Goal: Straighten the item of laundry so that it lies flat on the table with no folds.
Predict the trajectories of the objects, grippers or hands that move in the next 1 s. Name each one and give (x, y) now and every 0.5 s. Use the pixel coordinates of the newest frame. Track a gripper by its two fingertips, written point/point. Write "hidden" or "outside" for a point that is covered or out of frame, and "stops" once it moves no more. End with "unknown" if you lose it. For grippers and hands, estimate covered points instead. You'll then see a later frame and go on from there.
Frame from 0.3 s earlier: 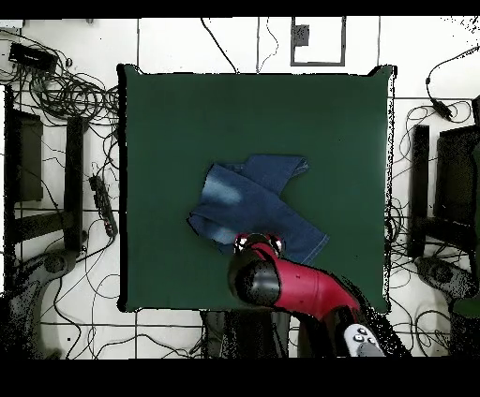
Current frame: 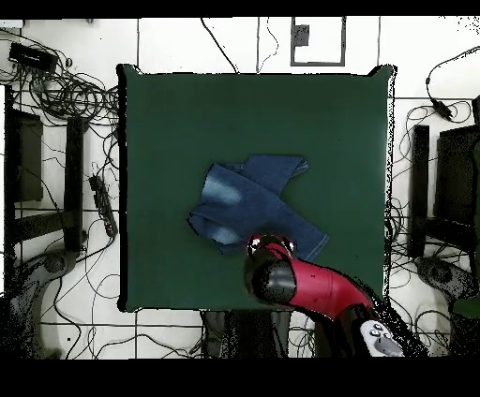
gripper: (262, 236)/(277, 237) (283, 233)/(298, 235) (295, 215)/(310, 218)

